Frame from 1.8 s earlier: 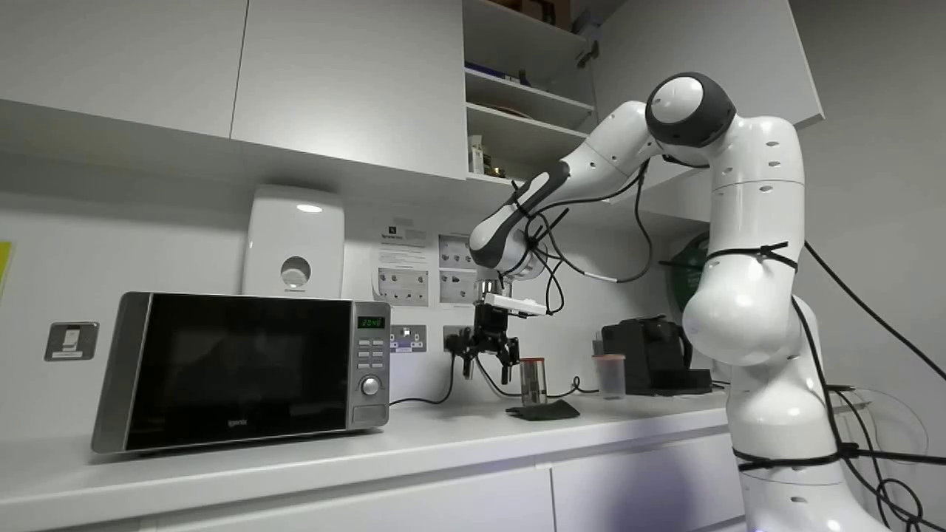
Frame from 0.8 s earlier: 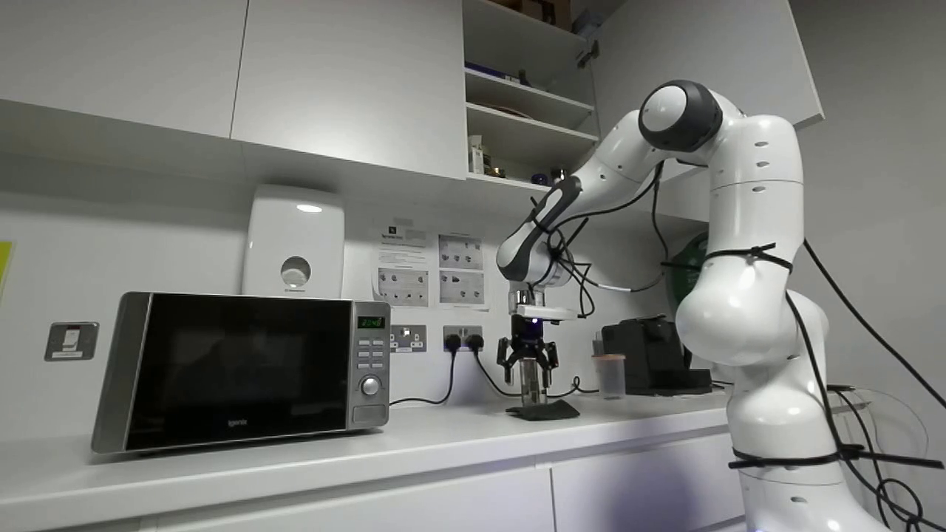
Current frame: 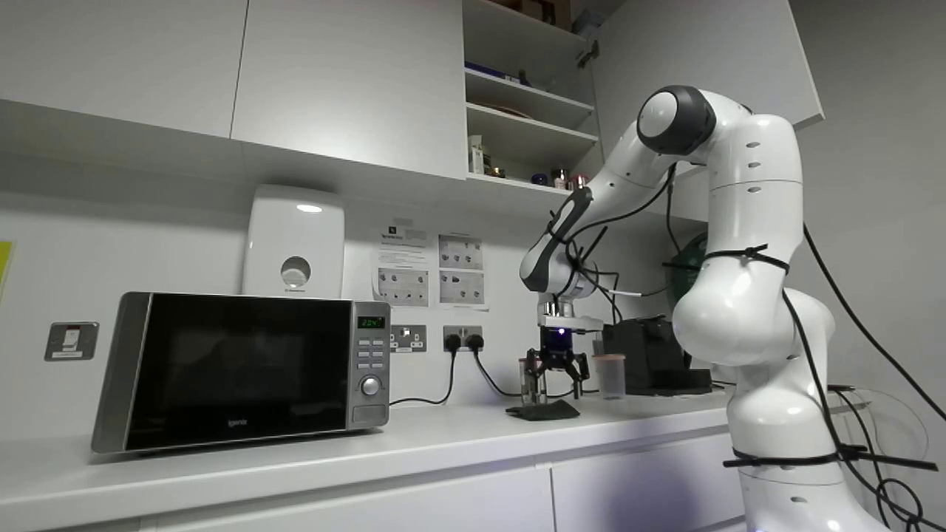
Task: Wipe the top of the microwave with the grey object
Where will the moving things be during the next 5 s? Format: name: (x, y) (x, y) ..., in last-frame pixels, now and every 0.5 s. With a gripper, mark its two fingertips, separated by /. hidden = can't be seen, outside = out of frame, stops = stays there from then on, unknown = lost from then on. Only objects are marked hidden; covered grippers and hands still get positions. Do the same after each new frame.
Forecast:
dark grey cloth: (542, 409) (542, 409) (542, 409) (542, 409) (542, 409) (529, 411) (516, 410) (504, 409) (488, 401) (460, 374) (431, 347)
gripper: (576, 398)/(540, 396) (561, 399)/(525, 392) (564, 402)/(529, 393) (568, 401)/(533, 392) (574, 407)/(538, 398) (558, 407)/(527, 396) (529, 404)/(518, 398) (520, 399)/(519, 399) (512, 393)/(512, 393) (477, 360)/(477, 360) (446, 332)/(445, 332)

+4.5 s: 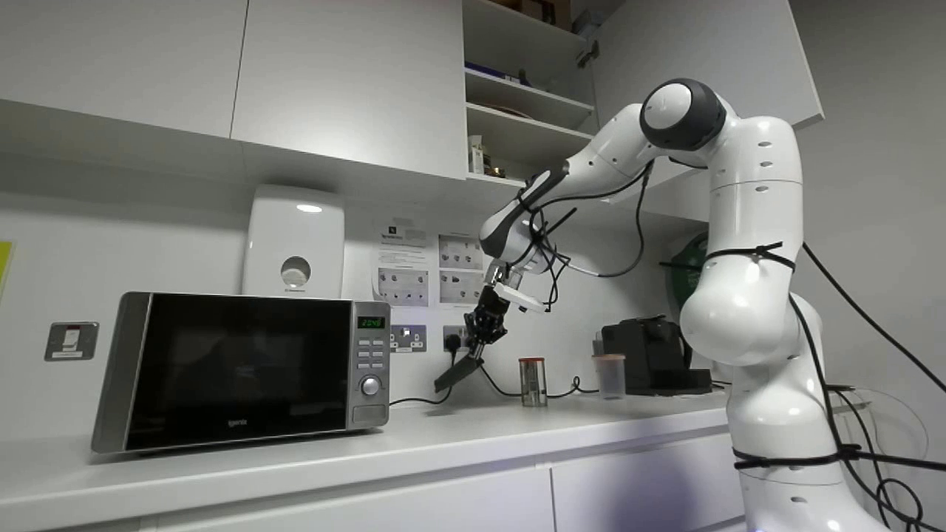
dark grey cloth: (458, 372) (429, 345) (413, 318) (401, 295) (386, 284) (351, 287) (333, 296) (356, 298) (360, 298) (362, 297) (350, 296)
gripper: (474, 358)/(474, 358) (444, 330)/(444, 330) (428, 304)/(428, 304) (420, 281)/(420, 280) (407, 270)/(407, 270) (376, 276)/(376, 276) (365, 296)/(365, 296) (390, 309)/(390, 309) (403, 314)/(403, 314) (391, 298)/(391, 298) (382, 300)/(382, 300)

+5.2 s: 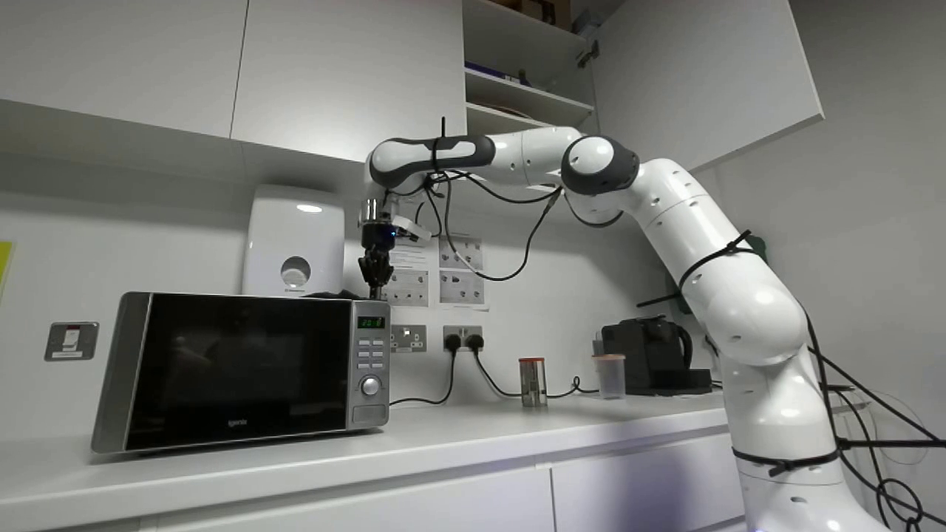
dark grey cloth: (341, 296) (326, 296) (319, 295) (312, 294) (328, 297) (340, 298) (351, 298) (361, 296) (372, 295) (368, 294) (350, 295)
gripper: (377, 304)/(376, 304) (366, 303)/(365, 303) (345, 302)/(345, 302) (345, 303)/(345, 303) (362, 306)/(362, 306) (373, 308)/(373, 308) (382, 307)/(381, 307) (395, 319)/(395, 319) (397, 320)/(396, 320) (394, 315)/(394, 315) (382, 301)/(382, 301)

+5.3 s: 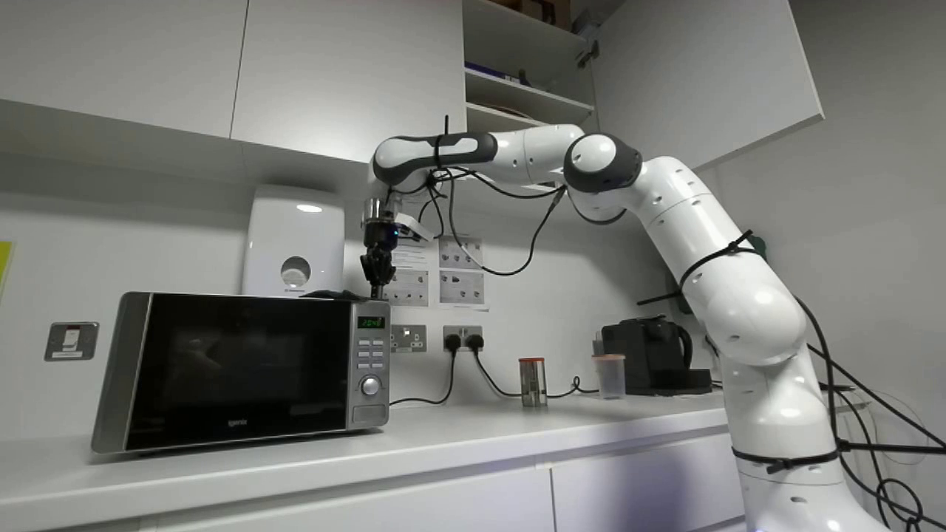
dark grey cloth: (340, 296) (337, 295) (334, 294) (333, 294) (333, 294) (333, 294) (331, 295) (332, 296) (348, 298) (363, 300) (364, 299)
gripper: (378, 303)/(378, 303) (380, 305)/(373, 303) (384, 301)/(367, 296) (384, 297)/(364, 292) (378, 293)/(359, 288) (366, 297)/(347, 291) (360, 299)/(346, 296) (356, 302)/(354, 301) (370, 305)/(370, 305) (389, 312)/(389, 312) (385, 312)/(385, 312)

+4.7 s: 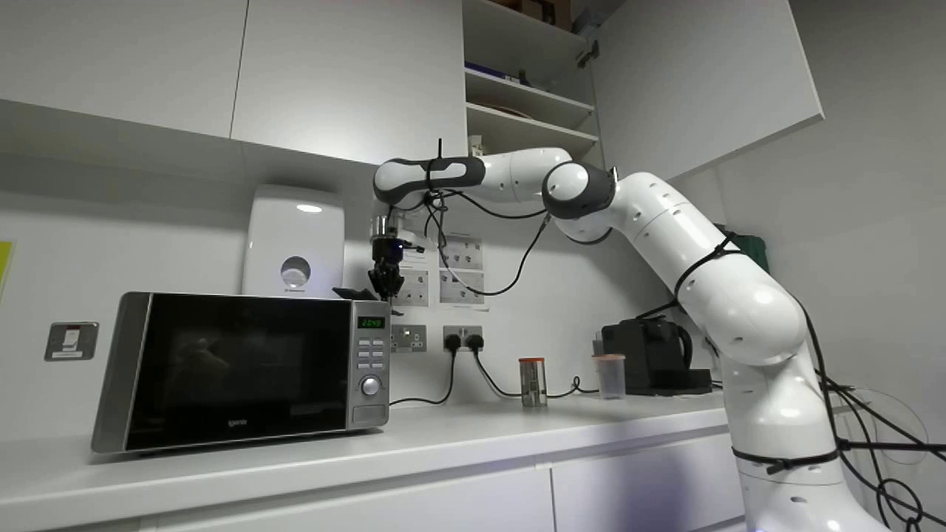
dark grey cloth: (367, 300) (362, 299) (351, 298) (324, 296) (313, 296) (330, 298) (344, 300) (357, 302) (369, 303) (378, 300) (387, 296)
gripper: (388, 313)/(388, 313) (384, 310)/(384, 310) (373, 304)/(372, 304) (350, 302)/(349, 302) (342, 302)/(341, 302) (350, 305)/(349, 305) (359, 307)/(358, 307) (381, 313)/(381, 313) (391, 313)/(391, 313) (392, 301)/(391, 301) (401, 290)/(400, 290)

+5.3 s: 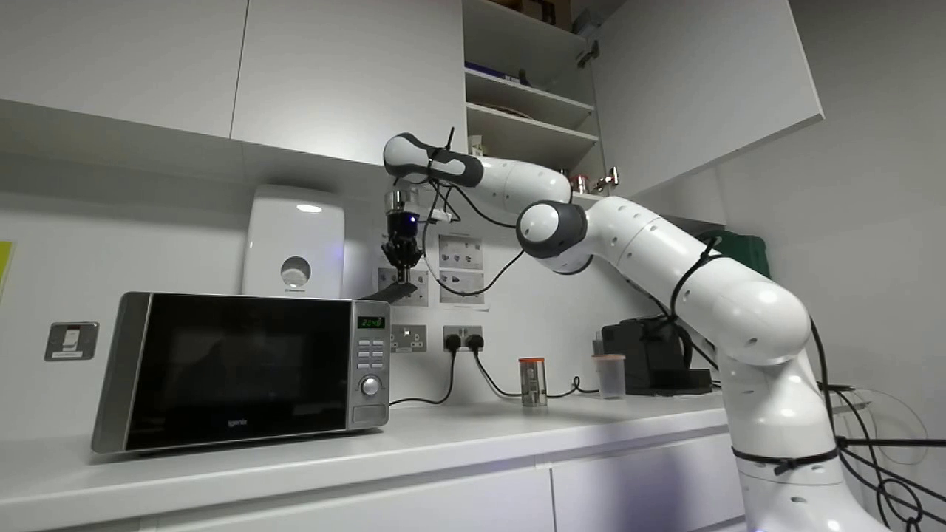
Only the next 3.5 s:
dark grey cloth: (390, 294) (392, 288) (396, 287) (409, 392) (404, 405) stops
gripper: (406, 285)/(405, 285) (407, 275)/(406, 275) (412, 271)/(411, 271) (419, 271)/(410, 269) (429, 269)/(401, 264) stops

